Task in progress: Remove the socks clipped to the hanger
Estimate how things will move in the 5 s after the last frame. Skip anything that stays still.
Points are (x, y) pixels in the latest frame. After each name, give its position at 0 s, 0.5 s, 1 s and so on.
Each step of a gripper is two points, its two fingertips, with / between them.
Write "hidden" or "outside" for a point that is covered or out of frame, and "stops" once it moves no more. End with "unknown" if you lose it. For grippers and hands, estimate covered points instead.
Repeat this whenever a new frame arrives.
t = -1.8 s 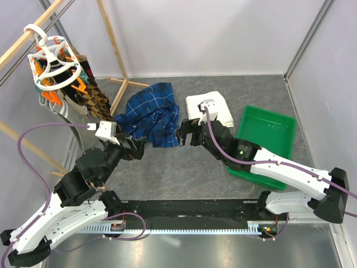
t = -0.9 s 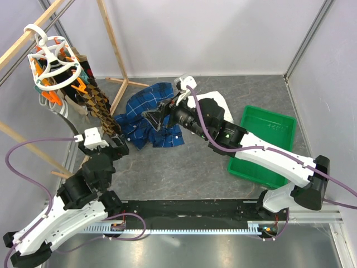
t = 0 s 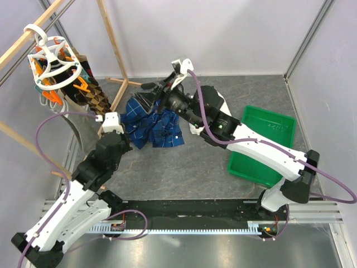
brown argyle sock: (97, 104) (105, 112) (109, 116) (110, 117) (110, 118) (111, 120) (124, 140) (138, 159) (145, 165) (150, 166) (156, 156)
robot's left gripper: (125, 134)/(125, 134) (138, 138)/(138, 138) (140, 141)/(140, 141) (142, 142)/(142, 142) (143, 144)/(143, 144) (143, 145)/(143, 145) (144, 146)/(144, 146) (147, 152)/(147, 152) (152, 159)/(152, 159) (157, 161)/(157, 161) (161, 158)/(161, 159)
robot's right gripper: (131, 92)/(141, 85) (103, 94)/(111, 86) (83, 97)/(97, 82) (79, 98)/(92, 82) (73, 92)/(84, 79) (74, 85)/(79, 79) (73, 87)/(80, 80) (106, 112)/(120, 93) (170, 165)/(175, 142) (163, 176)/(165, 156) (158, 161)/(158, 160)

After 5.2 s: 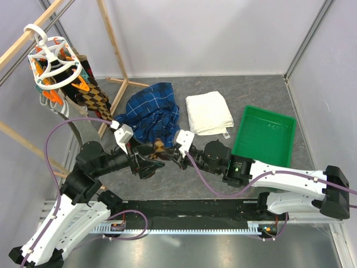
brown argyle sock: (158, 151) (215, 114) hidden hidden (267, 140) stops
brown argyle sock: (97, 102) (97, 102) (97, 102) (97, 102) (96, 100) (95, 97) (103, 105) (110, 112) (113, 113) (114, 113) (116, 113)
robot's left gripper: (157, 150)/(164, 162) (144, 140)/(158, 148) (130, 135)/(149, 138) (119, 136)/(138, 135) (104, 128)/(124, 124) (108, 114)/(115, 113) (116, 119)/(116, 119) (130, 128)/(130, 128) (136, 131)/(136, 131) stops
robot's right gripper: (162, 151)/(162, 151) (216, 111)/(216, 111) (268, 104)/(268, 104) (267, 129)/(272, 130) (252, 113)/(263, 116) (227, 106)/(239, 108) (182, 87)/(193, 83) (120, 86)/(133, 77) (94, 90)/(108, 78) (99, 85)/(114, 75) (150, 125)/(162, 111)

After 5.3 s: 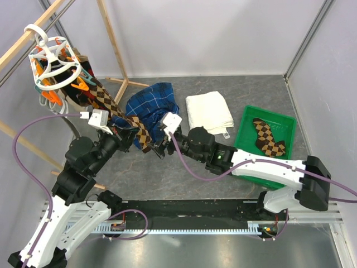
brown argyle sock: (118, 112) (117, 111) (115, 108) (113, 108) (111, 109) (109, 109) (106, 109) (105, 110) stops
robot's left gripper: (138, 127)/(138, 127) (137, 127)/(137, 127) (124, 120)/(137, 120) (105, 91)/(120, 87) (92, 80)/(106, 74) (104, 85)/(120, 81) (72, 83)/(86, 78) (95, 74)/(109, 71) (99, 73)/(113, 68) (83, 78)/(99, 73) (82, 78)/(99, 74)
robot's right gripper: (147, 143)/(157, 128) (136, 147)/(145, 132) (138, 135)/(138, 135) (131, 135)/(131, 135) (127, 137)/(127, 137) (126, 138)/(126, 138) (122, 144)/(122, 144) stops

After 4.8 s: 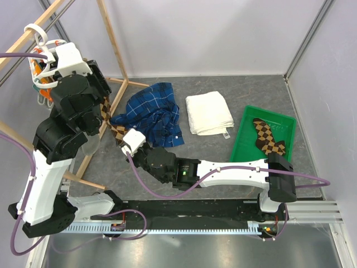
brown argyle sock: (105, 112) (103, 114) (103, 114) (102, 115) (102, 115) (101, 117) (101, 119) stops
red and black argyle sock: hidden hidden hidden (79, 92) (79, 92) (80, 92) (86, 92) (89, 93) (90, 93) (91, 93) hidden
robot's left gripper: (82, 78)/(98, 73) (81, 80)/(97, 76) (101, 82)/(117, 79) (95, 81)/(111, 77) (87, 80)/(105, 75) (80, 76)/(99, 71) (72, 76)/(90, 71) (75, 80)/(94, 75) (72, 81)/(90, 74) (74, 84)/(92, 78) (72, 83)/(90, 77)
robot's right gripper: (123, 143)/(123, 143) (118, 146)/(118, 146) (117, 147)/(117, 147) (116, 147)/(116, 147) (115, 148)/(115, 148) (117, 152)/(117, 152) stops

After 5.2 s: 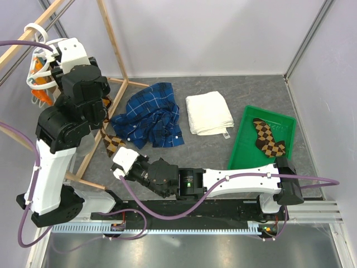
brown argyle sock: (101, 121) (104, 122) (110, 129) (150, 156) (178, 133) hidden (254, 133) (257, 133) stops
robot's left gripper: (71, 82)/(89, 76) (72, 80)/(86, 75) (78, 77)/(80, 77) (79, 78)/(97, 74) (120, 94)/(139, 99) (139, 126)/(154, 134) (122, 123)/(140, 127) (99, 109)/(117, 109) (100, 107)/(100, 107) (99, 116)/(99, 116) (101, 121)/(103, 121)
robot's right gripper: (115, 153)/(115, 153) (115, 153)/(115, 153) (117, 154)/(117, 154) (141, 144)/(141, 144) (221, 107)/(221, 107) (267, 122)/(267, 122) (248, 116)/(264, 121) (221, 103)/(236, 104) (190, 89)/(201, 86) (130, 73)/(139, 68) (115, 78)/(124, 73)

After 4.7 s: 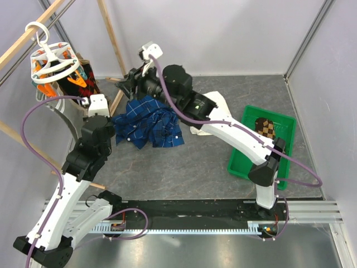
red and black argyle sock: (81, 93) (81, 93) (81, 93) (85, 96) (85, 99) (85, 103) (85, 106) (85, 106) (92, 107) (96, 104) (100, 101)
white round clip hanger: (55, 61) (55, 61) (55, 61) (55, 61) (55, 61) (54, 62) (53, 62) (53, 62) (54, 61) (51, 62) (48, 63)
robot's left gripper: (101, 119)/(101, 119) (95, 120)/(108, 118) (95, 110)/(105, 108) (98, 111)/(98, 111) (102, 118)/(102, 118) (97, 118)/(97, 118) (95, 120)/(95, 120) (92, 119)/(101, 117) (91, 87)/(104, 86) (97, 74)/(110, 74) (80, 73)/(95, 70)
robot's right gripper: (117, 81)/(126, 75) (117, 78)/(126, 73) (125, 86)/(135, 79) (108, 72)/(118, 65) (91, 86)/(101, 79) (120, 108)/(131, 97) (106, 140)/(114, 124) (103, 135)/(103, 135) (101, 136)/(101, 136) (101, 137)/(101, 137) (113, 133)/(113, 133)

